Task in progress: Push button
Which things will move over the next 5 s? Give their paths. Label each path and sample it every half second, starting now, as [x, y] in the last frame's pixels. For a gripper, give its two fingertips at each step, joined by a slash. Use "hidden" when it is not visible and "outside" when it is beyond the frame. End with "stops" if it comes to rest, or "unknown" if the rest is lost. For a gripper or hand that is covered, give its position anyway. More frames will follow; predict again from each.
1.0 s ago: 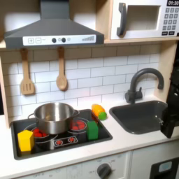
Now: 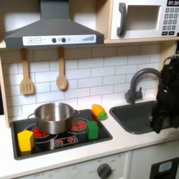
gripper: [157, 131]/[172, 125] [141, 130]/[155, 125] [125, 129]/[139, 123] [109, 127]/[123, 121] [105, 119]/[118, 113] [106, 107]/[109, 105] [103, 95]/[103, 95] [96, 81]/[96, 81] [85, 70]/[85, 70] [76, 59]/[76, 59] [70, 53]/[70, 53]

